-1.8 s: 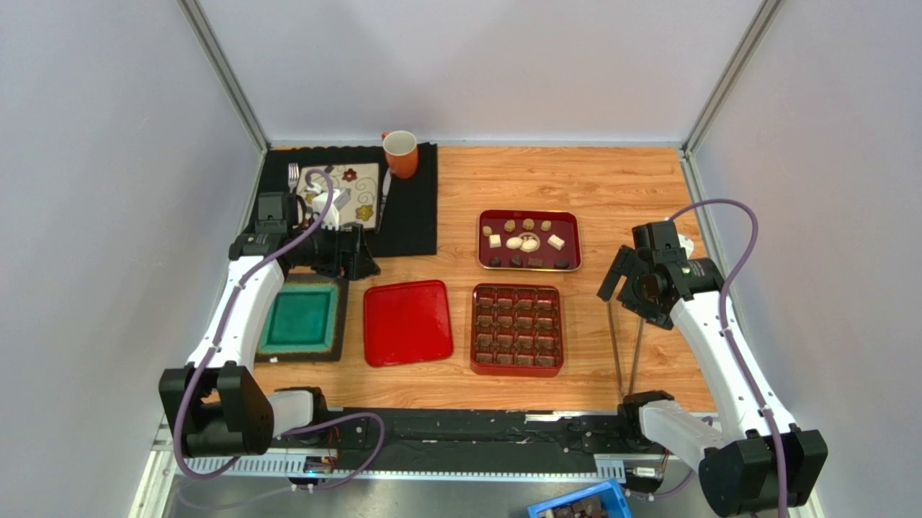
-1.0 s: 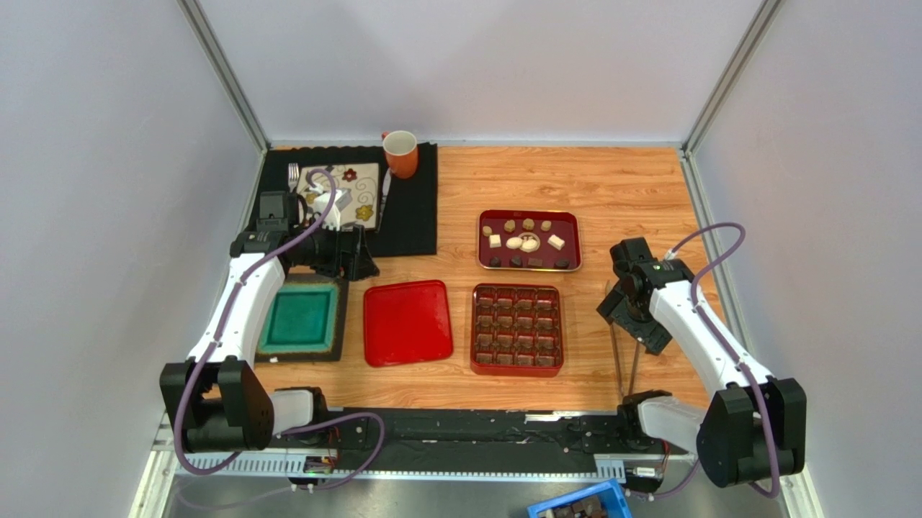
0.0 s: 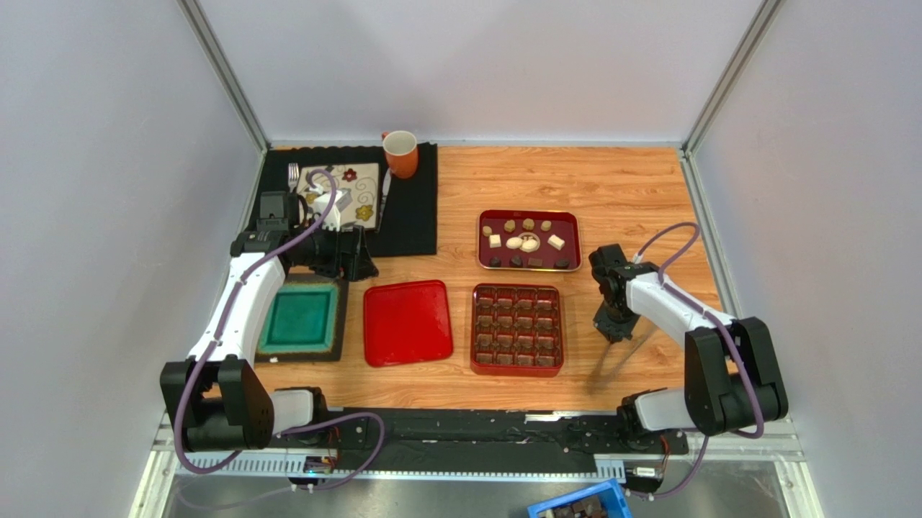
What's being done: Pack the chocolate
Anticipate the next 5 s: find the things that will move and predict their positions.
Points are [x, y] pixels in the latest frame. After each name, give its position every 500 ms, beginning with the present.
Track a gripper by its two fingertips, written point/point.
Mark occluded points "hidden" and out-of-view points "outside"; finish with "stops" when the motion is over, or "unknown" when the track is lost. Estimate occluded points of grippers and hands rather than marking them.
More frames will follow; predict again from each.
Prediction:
metal tongs: [624, 338] [591, 319] [556, 306] [521, 318] [515, 319] [509, 321] [507, 322] [507, 322] [507, 322] [507, 322] [512, 313]
robot's right gripper: [611, 338]/[612, 338] [604, 300]/[605, 300] [531, 304]/[532, 303] [505, 327]/[505, 326] [496, 329]/[497, 328] [475, 334]/[502, 309] [489, 330]/[524, 305] [481, 324]/[517, 302] [477, 320]/[513, 300] [481, 328]/[517, 310] [497, 317]/[505, 313]

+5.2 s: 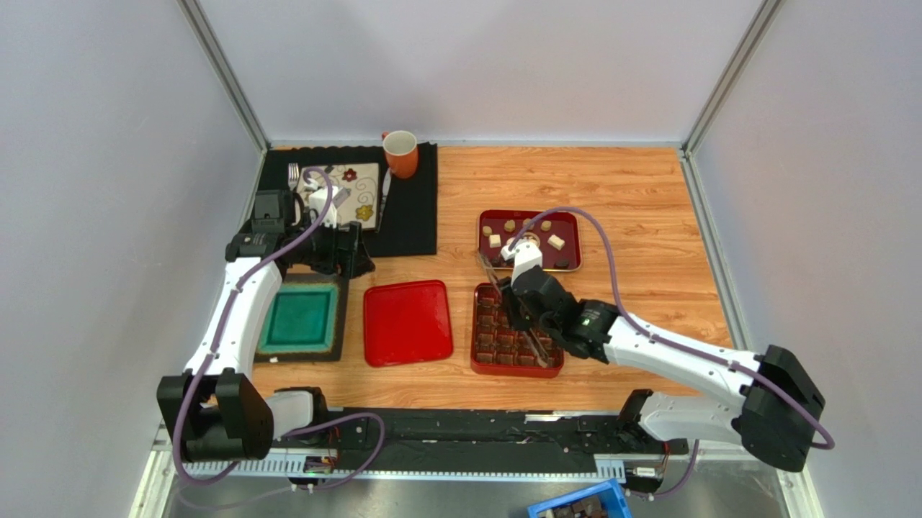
metal tongs: [516, 307] [541, 259] [554, 259] [564, 258] [560, 265] [541, 265] [516, 256] [502, 245] stops
dark red tray of chocolates: [529, 240] [529, 240] [529, 240] [528, 240] [523, 240] [514, 241] stops
robot's left gripper: [344, 260]/[374, 267] [409, 236]/[437, 250] [452, 226]/[480, 242] [452, 230]/[479, 248] [439, 231]/[467, 249] [430, 228]/[459, 246] [385, 196]/[419, 202] [370, 218]/[403, 222] stops
robot's right gripper: [504, 306]/[512, 303] [533, 258]/[542, 257] [547, 256]/[555, 256] [556, 255]/[563, 255] [551, 264]/[559, 265] [531, 256]/[542, 256] [502, 255]/[515, 253] [491, 245]/[505, 243] [487, 248]/[501, 245] stops

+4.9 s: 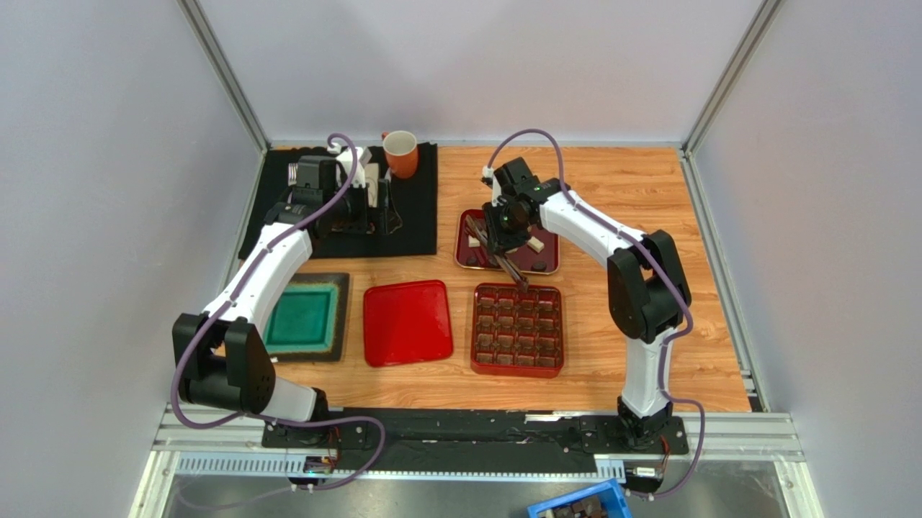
metal tongs: [497, 250] [508, 240] [512, 263] [513, 263] [513, 258] [513, 256] [512, 256] [509, 256] [518, 270] [532, 276] [545, 269]
robot's right gripper: [491, 252]/[498, 251] [502, 241]/[508, 240] [500, 264]/[513, 261] [505, 255]/[520, 254] [502, 256]/[517, 255] [504, 254]/[518, 254] [500, 252]/[513, 252] [501, 252]/[509, 252] [504, 259]/[512, 258] [522, 274]/[533, 274] [532, 265]/[549, 267]

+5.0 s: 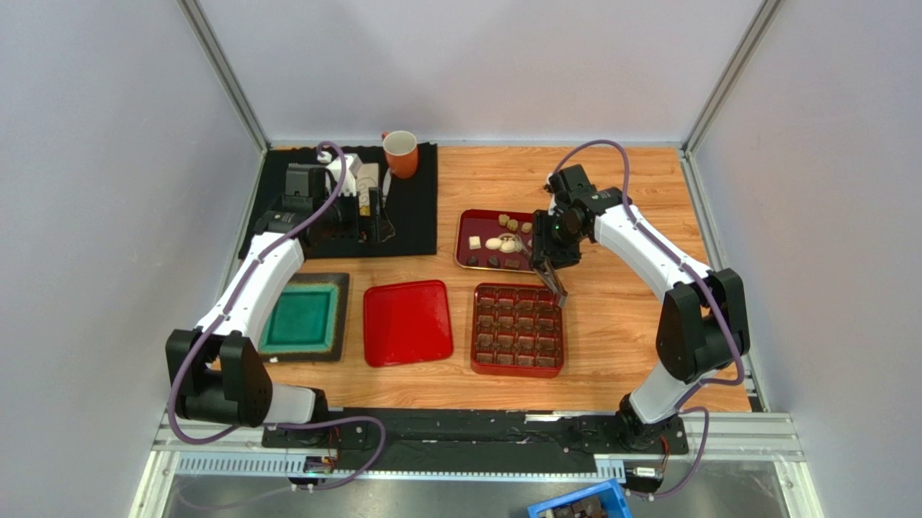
metal tongs: [545, 269] [550, 273] [553, 280] [550, 285] [549, 282] [550, 283] [547, 290] [547, 304] [533, 298] [494, 307] [489, 314]
robot's left gripper: [360, 229]/[392, 231] [361, 231]/[393, 232] [361, 231]/[393, 232] [360, 230]/[392, 231] [360, 229]/[392, 230] [359, 229]/[391, 230] [360, 228]/[392, 228] [361, 228]/[392, 228] [366, 226]/[396, 225] [404, 240]/[432, 244] [412, 257]/[441, 264]
robot's right gripper: [532, 265]/[549, 267] [539, 269]/[557, 271] [540, 279]/[559, 281] [539, 282]/[554, 283] [541, 280]/[552, 281] [540, 276]/[555, 278] [538, 284]/[554, 286] [536, 288]/[551, 290] [524, 288]/[537, 288] [482, 304]/[494, 301] [476, 317]/[494, 311]

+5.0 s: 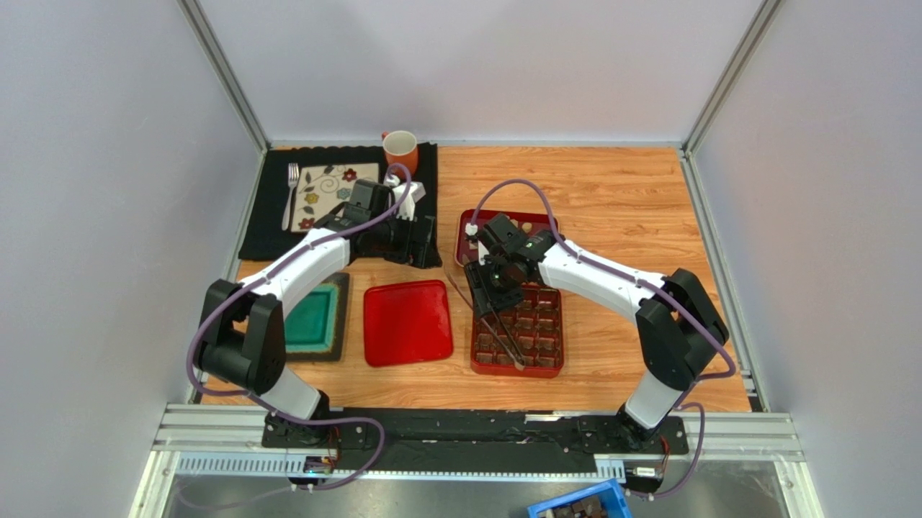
metal tongs: [488, 314] [500, 324] [499, 318] [500, 318] [499, 317] [502, 314] [510, 307] [519, 279] [526, 256] [532, 248] [533, 249]
robot's left gripper: [412, 256]/[440, 263] [411, 257]/[440, 264] [411, 257]/[440, 264] [423, 261]/[452, 271] [427, 262]/[456, 275] [426, 262]/[455, 275] [419, 234]/[450, 246] [393, 206]/[424, 213] [391, 233]/[421, 239] stops
robot's right gripper: [476, 316]/[493, 311] [482, 323]/[503, 315] [485, 326]/[507, 317] [485, 327]/[504, 318] [483, 327]/[501, 319] [482, 319]/[500, 312] [488, 315]/[499, 311] [503, 274]/[516, 273] [511, 257]/[525, 260] [517, 252]/[531, 255] [520, 250]/[533, 254]

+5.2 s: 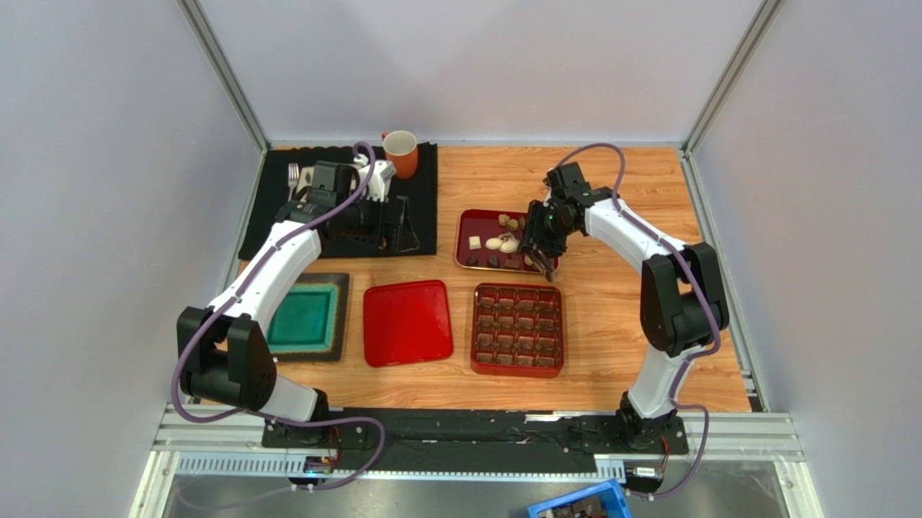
metal tongs: [533, 250] [528, 245] [528, 247] [534, 256] [532, 249] [521, 239] [520, 239] [517, 240] [512, 237] [515, 238] [532, 246]
robot's left gripper: [388, 238]/[417, 244] [387, 241]/[415, 246] [385, 240]/[414, 245] [384, 247]/[413, 253] [384, 248]/[413, 254] [384, 248]/[413, 254] [384, 248]/[413, 254] [386, 258]/[414, 263] [387, 265]/[415, 270] stops
robot's right gripper: [519, 252]/[532, 256] [517, 247]/[527, 251] [516, 250]/[523, 253] [522, 263]/[528, 265] [515, 252]/[527, 257] [505, 240]/[517, 246] [507, 240]/[519, 245] [501, 238]/[513, 244] [499, 241]/[507, 244] [501, 239]/[510, 243] [513, 246]/[527, 254]

